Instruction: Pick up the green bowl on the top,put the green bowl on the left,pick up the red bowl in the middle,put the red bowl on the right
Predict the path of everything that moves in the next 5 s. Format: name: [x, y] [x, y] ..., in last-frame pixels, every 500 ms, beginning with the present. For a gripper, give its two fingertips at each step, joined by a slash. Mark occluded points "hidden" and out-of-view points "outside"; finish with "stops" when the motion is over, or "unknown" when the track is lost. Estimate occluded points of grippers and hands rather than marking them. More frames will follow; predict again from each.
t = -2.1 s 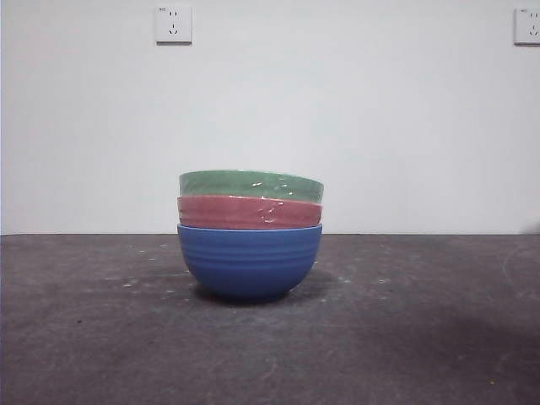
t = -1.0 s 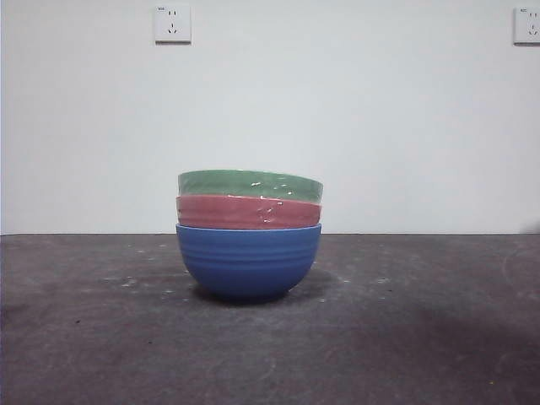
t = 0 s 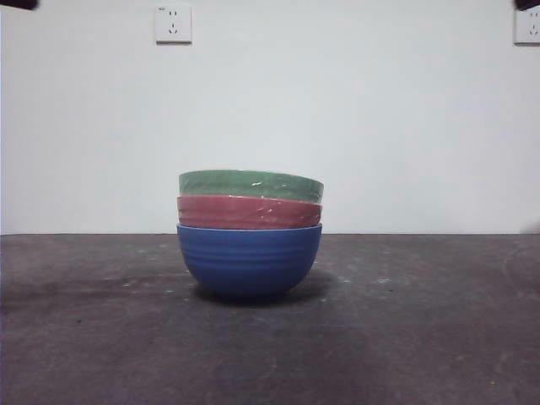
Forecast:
green bowl: [250, 211] [250, 211] [250, 211] [250, 211] [241, 213] [231, 147] [106, 81] [76, 235] [77, 271] stops
left gripper: [38, 2]/[35, 8] [99, 10]/[90, 24] [234, 38]/[208, 72] [272, 188]/[247, 188] [265, 192]/[257, 189] [267, 121]/[260, 118] outside [123, 214]/[115, 209] [130, 210]/[115, 211] [144, 24]/[103, 51] outside
right gripper: [516, 4]/[520, 9] [476, 43]/[491, 54] [462, 31]/[504, 66] [463, 32]/[505, 67] [464, 33]/[505, 68] [464, 33]/[506, 69] [474, 46]/[519, 74] [474, 46]/[519, 75] [460, 39]/[497, 65] [403, 1]/[408, 17] [219, 58]/[258, 87]

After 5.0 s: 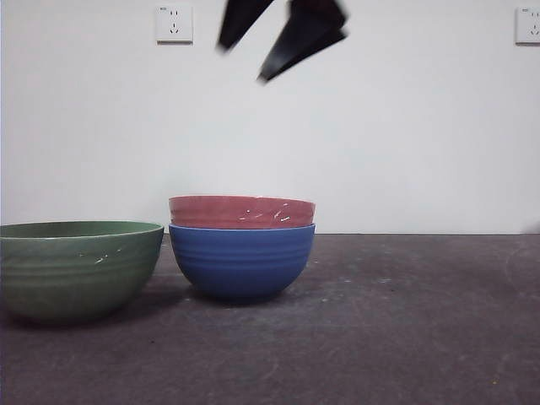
red bowl: [240, 236] [243, 236] [249, 235] [253, 155] [437, 90] [418, 241] [402, 268] stops
right gripper: [222, 49]/[262, 80] [182, 196]/[212, 197] [206, 218]/[214, 211] [210, 130]/[218, 124] [381, 70]/[388, 64] [350, 216]/[363, 210] [340, 178]/[372, 177] [384, 15]/[400, 20] outside outside outside

